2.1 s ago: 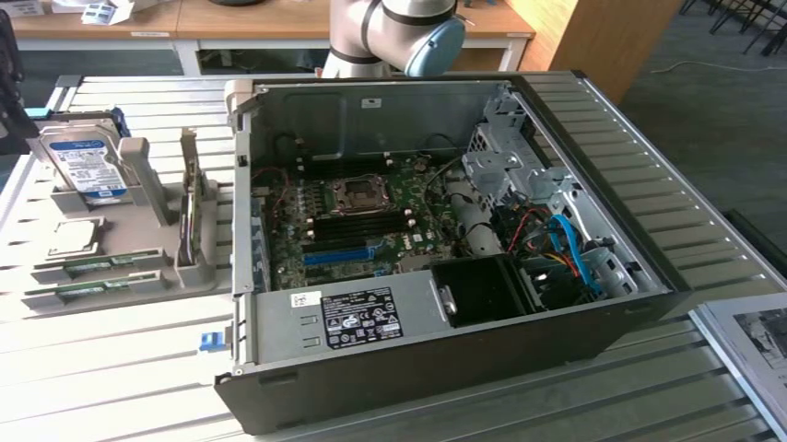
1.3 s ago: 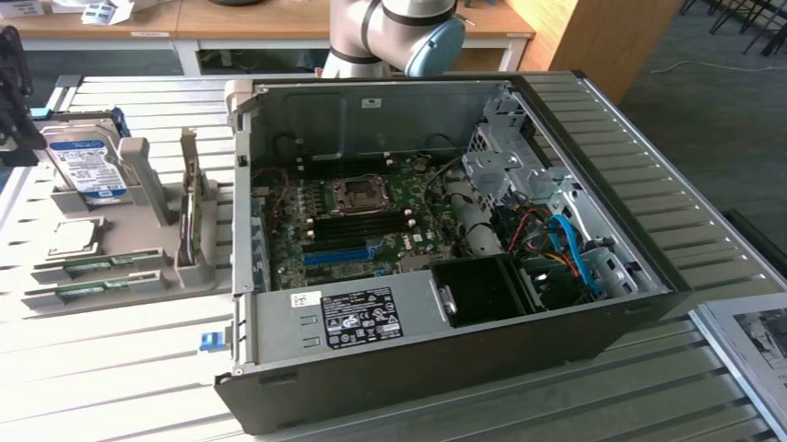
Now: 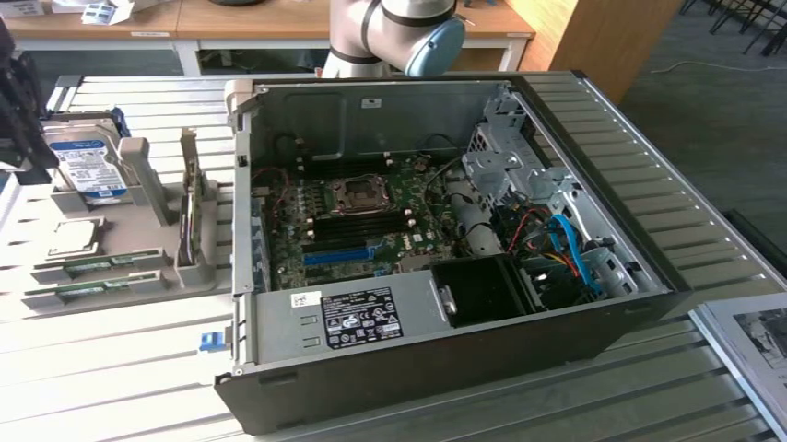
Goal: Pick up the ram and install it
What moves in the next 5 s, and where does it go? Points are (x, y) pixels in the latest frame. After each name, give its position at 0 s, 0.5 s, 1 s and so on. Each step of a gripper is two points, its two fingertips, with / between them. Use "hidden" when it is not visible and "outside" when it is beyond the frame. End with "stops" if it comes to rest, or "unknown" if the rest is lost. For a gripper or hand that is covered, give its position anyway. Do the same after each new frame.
black robot gripper: (38, 183)/(48, 166) (43, 189)/(53, 172) (48, 195)/(58, 178) (52, 201)/(61, 184) (56, 208)/(66, 190) (60, 214)/(71, 196) (65, 220)/(76, 202) (68, 224)/(78, 207) (72, 229)/(81, 212) (75, 234)/(84, 217) (77, 237)/(86, 219)

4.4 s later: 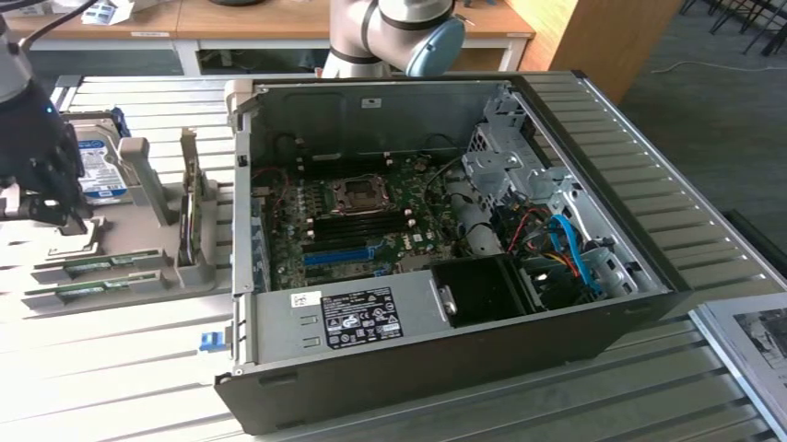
black robot gripper: (75, 233)/(84, 216) (77, 236)/(86, 219) (79, 239)/(88, 221) (81, 242)/(89, 224) (83, 244)/(91, 226) (83, 247)/(92, 229) (82, 250)/(91, 232) (81, 254)/(90, 235) (79, 257)/(88, 239) stops

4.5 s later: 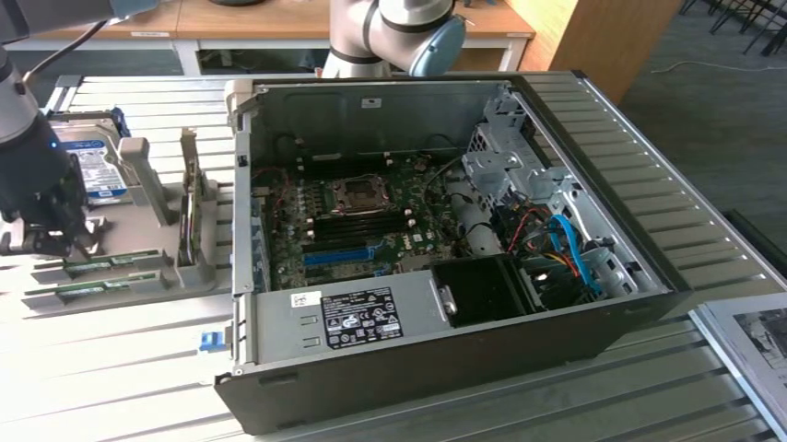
black robot gripper: (77, 260)/(87, 242) (78, 263)/(88, 244) (79, 266)/(88, 247) (79, 268)/(89, 250) (80, 271)/(90, 252) (81, 273)/(91, 256) (84, 276)/(93, 259) (87, 280)/(96, 262) (90, 285)/(98, 266) stops

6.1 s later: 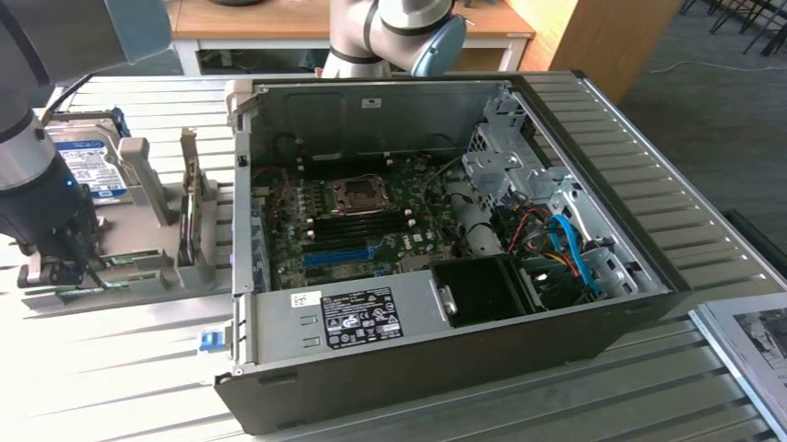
black robot gripper: (93, 289)/(101, 270) (95, 290)/(103, 272) (96, 291)/(103, 273) (97, 291)/(105, 272) (105, 289)/(112, 271) (109, 289)/(115, 271) stops

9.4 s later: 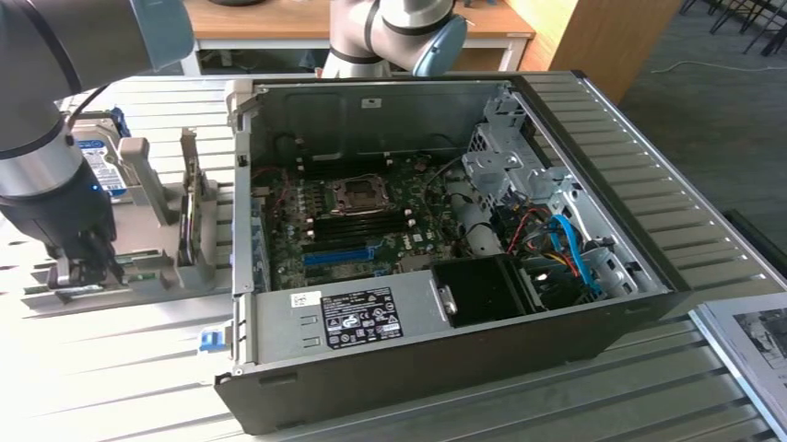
green RAM stick: (93, 286) (91, 284) (89, 282) (86, 278) (83, 274) (80, 270) (77, 267) (75, 264) (72, 261) (68, 257) (66, 253)
black robot gripper: (112, 284)/(114, 277) (110, 281)/(112, 275) (107, 279)/(110, 273) (105, 276)/(107, 270) (102, 273)/(105, 266) (99, 269)/(102, 263) (97, 266)/(99, 259) (94, 262)/(97, 256) (92, 258)/(94, 252) (88, 255)/(90, 249) (85, 251)/(88, 244)

